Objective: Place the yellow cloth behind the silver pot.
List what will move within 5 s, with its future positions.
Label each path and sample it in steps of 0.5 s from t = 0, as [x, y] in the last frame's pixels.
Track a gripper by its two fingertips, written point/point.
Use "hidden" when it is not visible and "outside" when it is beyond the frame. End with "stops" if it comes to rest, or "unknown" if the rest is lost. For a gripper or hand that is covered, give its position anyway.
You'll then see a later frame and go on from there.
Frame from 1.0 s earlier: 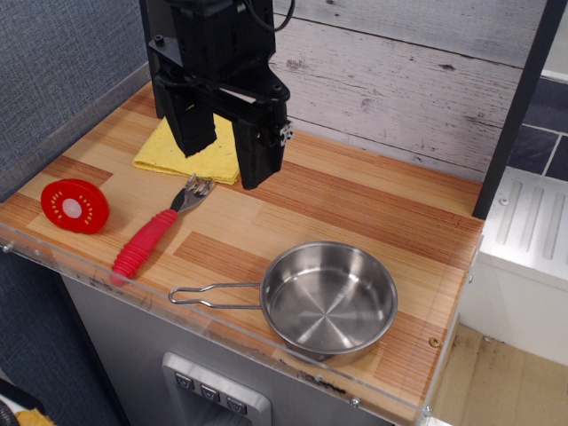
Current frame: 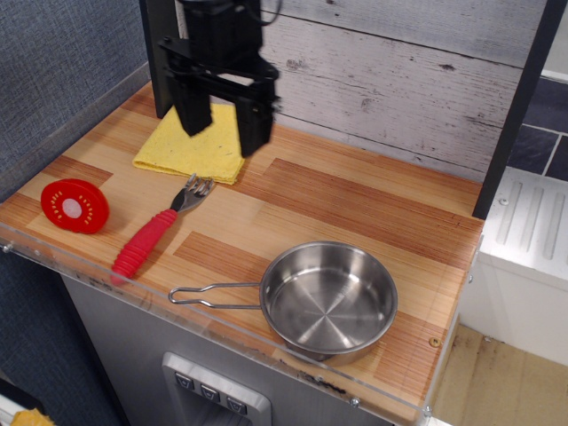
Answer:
yellow cloth: [201, 141] [201, 141] [201, 141] [201, 141] [204, 141] [221, 142] [285, 150] [349, 166] [386, 193] [389, 215] [387, 224]
black robot gripper: [196, 133]/[250, 154] [173, 122]/[225, 138] [160, 130]/[214, 139] [168, 151]/[223, 156] [175, 162]/[230, 165] [194, 162]/[248, 165] [262, 169]/[315, 177] [328, 185]/[382, 200] [354, 213]/[416, 225] [357, 239]/[424, 248] [335, 189]/[406, 200]

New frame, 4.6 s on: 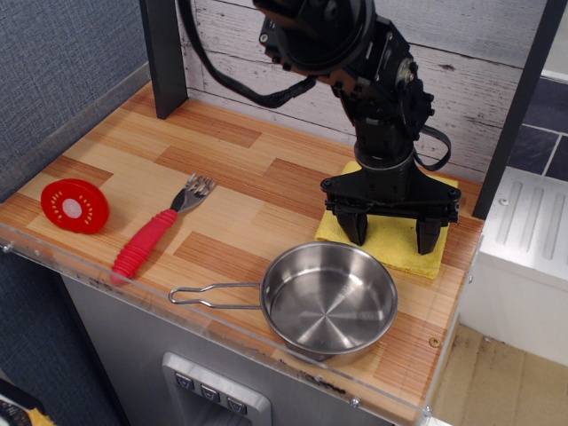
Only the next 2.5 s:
yellow cloth: [390, 219] [386, 226] [383, 232] stops
black robot gripper: [358, 244]/[425, 253] [329, 175]/[401, 186] [300, 106]/[376, 120] [229, 70]/[304, 92] [130, 92]/[209, 112] [176, 132]/[242, 149]

